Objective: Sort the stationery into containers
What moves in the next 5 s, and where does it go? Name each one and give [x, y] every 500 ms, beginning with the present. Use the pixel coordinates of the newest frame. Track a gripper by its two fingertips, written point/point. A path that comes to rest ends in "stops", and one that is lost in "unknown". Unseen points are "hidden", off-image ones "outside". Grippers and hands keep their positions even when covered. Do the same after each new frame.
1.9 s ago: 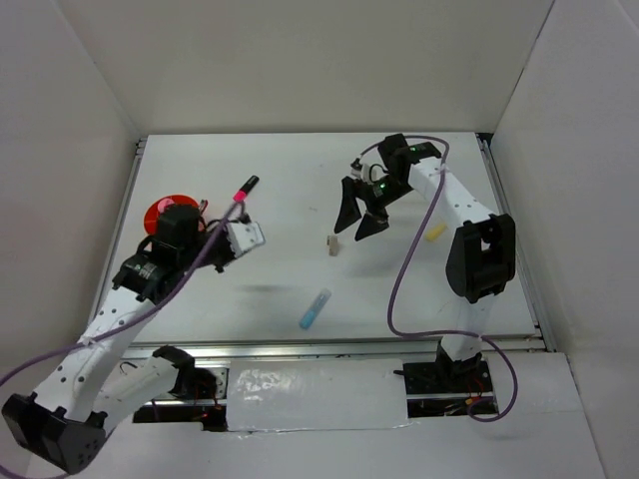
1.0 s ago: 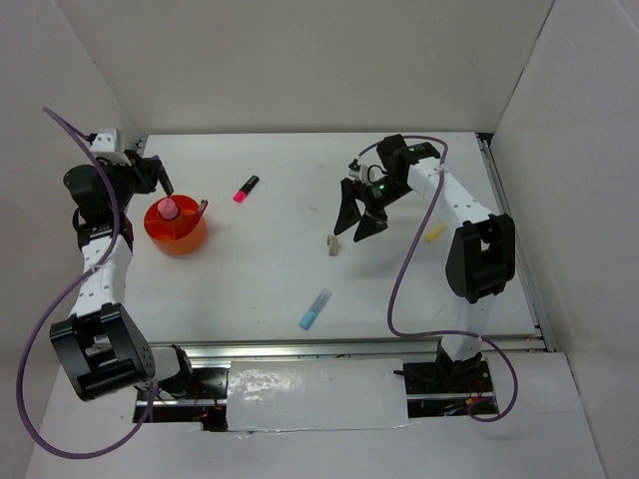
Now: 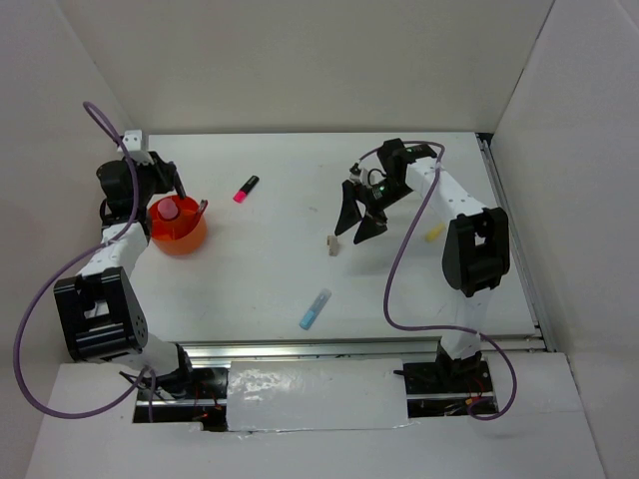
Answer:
purple and black highlighter: [177, 182] [180, 199] [181, 203] [181, 203] hidden hidden hidden hidden [181, 203] stops
pink and black highlighter: [246, 189] [246, 189] [246, 189] [246, 189] [246, 189] [246, 189] [250, 190] [271, 198] [312, 232] [320, 248] [319, 256]
robot's left gripper: [167, 165]/[173, 165] [164, 169]/[177, 168] [175, 146]/[193, 150] [240, 145]/[255, 152] [235, 172]/[253, 179] [235, 188]/[251, 193] [240, 199]/[247, 202] [262, 199]/[269, 202] [297, 245]/[302, 250] [305, 260]/[308, 265] [298, 249]/[306, 263]
robot's right gripper: [336, 234]/[354, 242] [336, 234]/[353, 242] [336, 216]/[353, 221] [346, 226]/[362, 234] [347, 227]/[363, 235] [346, 227]/[362, 235] [347, 228]/[362, 235] [360, 237]/[377, 221] [360, 256]/[364, 221] [331, 267]/[325, 239] [325, 251]/[324, 247]

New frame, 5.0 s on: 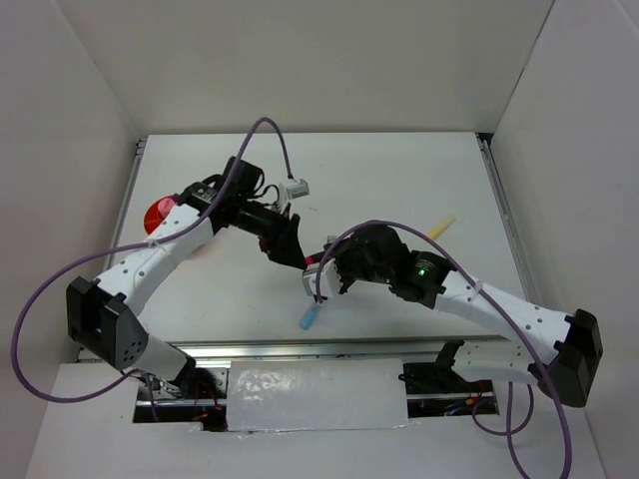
pink and black highlighter: [319, 255] [311, 247] [298, 224] [291, 219] [274, 200] [226, 185] [172, 176] [176, 181] [175, 180] [177, 182] [183, 197]
robot's left gripper: [301, 254]/[307, 266] [255, 201]/[263, 226] [268, 192]/[272, 221] [289, 202]/[286, 221] [287, 198]/[286, 201] [197, 146]/[202, 148] [170, 162]/[175, 163] [174, 169]/[179, 169] [173, 171]/[178, 171] [174, 168]/[179, 168] [179, 178]/[184, 178]
robot's right gripper: [325, 251]/[324, 248] [326, 242]/[327, 237] [301, 239]/[302, 235] [291, 237]/[292, 233] [286, 242]/[292, 217] [335, 205]/[354, 184] [346, 210]/[366, 191] stops

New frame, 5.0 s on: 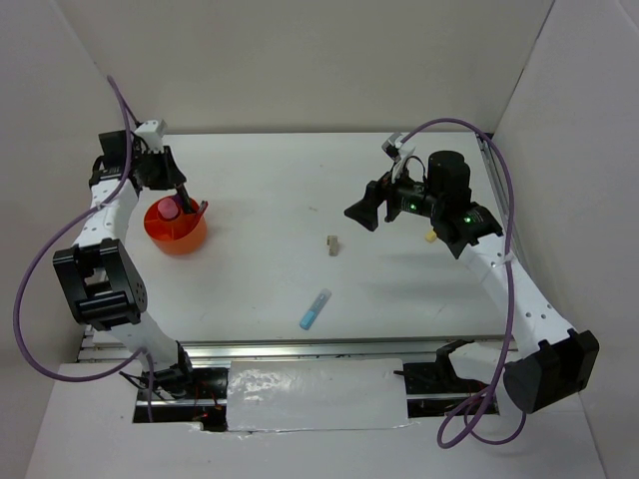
light blue highlighter: [316, 309] [316, 309] [316, 309] [316, 309] [315, 309] [313, 309] [310, 304] [307, 291] [305, 280] [305, 272] [302, 242]
robot's left gripper: [179, 178]/[184, 178] [174, 172]/[188, 173] [253, 205]/[264, 215] [284, 297]/[299, 314] [298, 308]/[308, 318] [302, 312]/[312, 322] [302, 298]/[307, 302] [296, 276]/[299, 276] [300, 285]/[302, 286] [279, 261]/[290, 264] [241, 203]/[246, 208]
robot's right gripper: [346, 210]/[366, 191] [345, 210]/[365, 191] [362, 217]/[384, 207] [388, 230]/[412, 216] [397, 229]/[422, 215] [400, 228]/[424, 215] [391, 235]/[412, 215] [340, 289]/[338, 252] [318, 279]/[309, 255] [312, 268]/[310, 264] [306, 241]/[307, 235]

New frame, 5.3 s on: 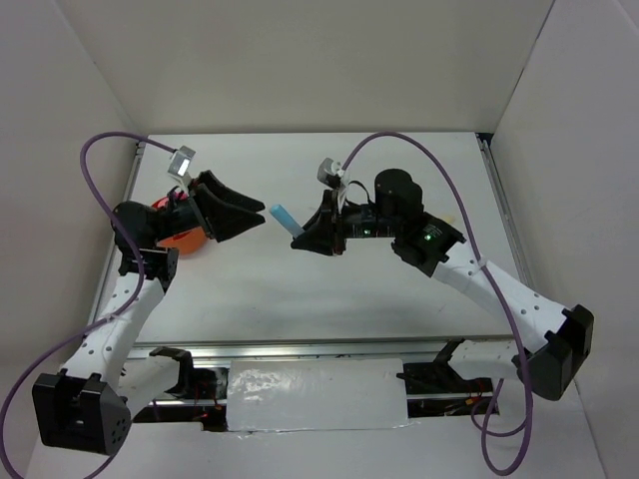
light blue highlighter: [290, 224] [287, 225] [285, 226] [228, 203] [145, 179] [128, 193] [137, 188] [146, 191] [158, 197] [168, 203] [168, 203]
robot's left gripper: [264, 204]/[264, 216] [280, 208]/[278, 221] [278, 201]/[277, 205] [249, 177]/[251, 180] [122, 160]/[129, 159] [115, 173]/[121, 172] [125, 169]/[131, 169] [139, 172]/[144, 172] [138, 179]/[148, 180] [131, 170]/[153, 173] [147, 141]/[177, 152]
robot's right gripper: [291, 242]/[292, 237] [284, 240]/[285, 237] [281, 243]/[281, 240] [288, 227]/[295, 211] [341, 194]/[359, 180] [351, 202]/[369, 187] [354, 203]/[373, 188] [357, 204]/[376, 189] [359, 206]/[378, 191] [388, 205]/[412, 202] [427, 210]/[449, 220]

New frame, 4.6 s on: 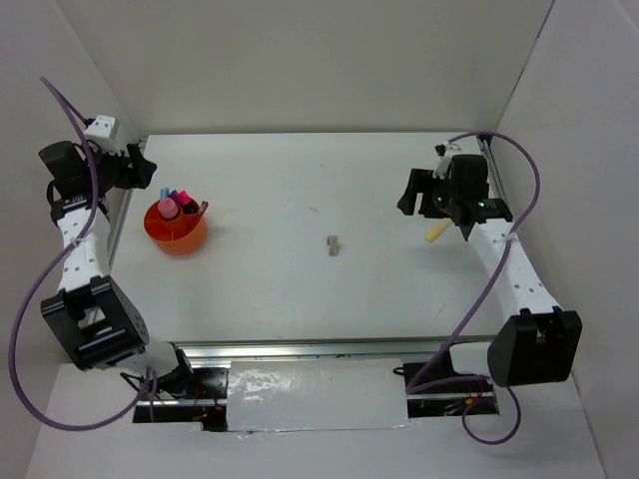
yellow highlighter: [440, 229] [440, 229] [440, 229] [440, 228] [436, 226] [406, 226] [377, 225] [361, 252] [354, 269] [350, 273] [346, 274]
robot's left gripper: [131, 159]/[156, 164] [150, 145]/[180, 156] [156, 149]/[185, 160] [158, 153]/[187, 164] [159, 156]/[188, 167] [164, 157]/[192, 168] [250, 210]/[257, 243] [317, 275]/[302, 299] [343, 279]/[328, 297] [350, 278]/[338, 292] [351, 281]/[340, 293]
robot's right gripper: [399, 205]/[424, 207] [436, 208]/[457, 219] [440, 212]/[458, 222] [443, 217]/[454, 223] [442, 216]/[451, 221] [437, 219]/[444, 222] [378, 205]/[384, 208] [357, 246]/[363, 249] [351, 255]/[358, 257] [342, 258]/[349, 261] [338, 258]/[344, 260]

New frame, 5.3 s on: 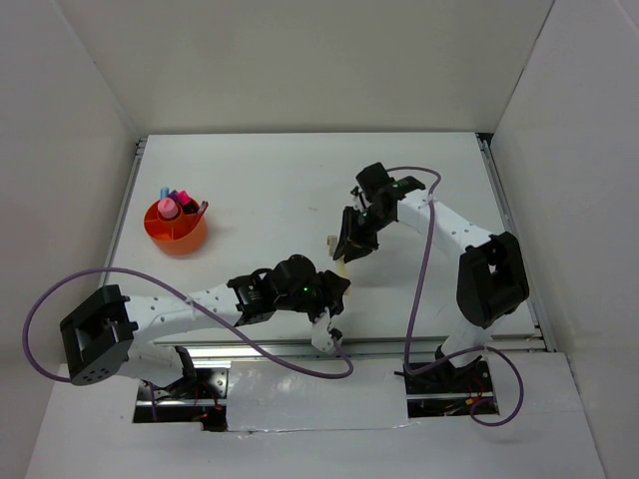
yellow highlighter: [343, 275] [340, 275] [270, 240] [162, 185] [128, 183] [138, 193] [153, 200] [159, 207] stops
robot's left gripper: [350, 283]/[344, 290] [347, 287]/[343, 292] [236, 151]/[243, 156] [127, 154]/[135, 154] [114, 173]/[121, 172] [129, 181]/[136, 181] [144, 185]/[150, 186] [137, 172]/[155, 175] [155, 158]/[177, 170] [172, 167]/[194, 182] [176, 168]/[197, 183]
robot's right gripper: [335, 259]/[342, 261] [329, 252]/[351, 259] [382, 195]/[402, 204] [379, 201]/[397, 209] [375, 216]/[393, 223] [375, 219]/[393, 226] [374, 220]/[393, 228] [354, 228]/[372, 230] [323, 234]/[341, 231] [324, 237]/[339, 234] [328, 240]/[332, 240]

